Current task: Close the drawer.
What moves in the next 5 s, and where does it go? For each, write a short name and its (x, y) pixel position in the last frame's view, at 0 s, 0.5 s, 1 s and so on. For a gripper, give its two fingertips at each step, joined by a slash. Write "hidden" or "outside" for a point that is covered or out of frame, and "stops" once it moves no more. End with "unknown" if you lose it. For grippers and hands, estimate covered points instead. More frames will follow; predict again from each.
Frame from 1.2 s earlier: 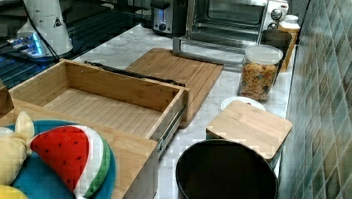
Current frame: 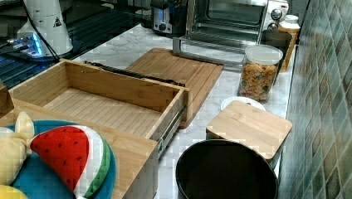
wooden drawer with black handle: (103, 103) (103, 103) (103, 103) (103, 103) (97, 109) (89, 117) (80, 124) (63, 142) (53, 153) stops
black robot gripper: (164, 21)/(168, 22) (157, 41)/(160, 41) (153, 59)/(157, 60) (149, 71)/(153, 72) (143, 80)/(147, 81) (139, 89)/(143, 90) (135, 98)/(139, 99) (118, 116)/(122, 118) (107, 127)/(112, 129) stops

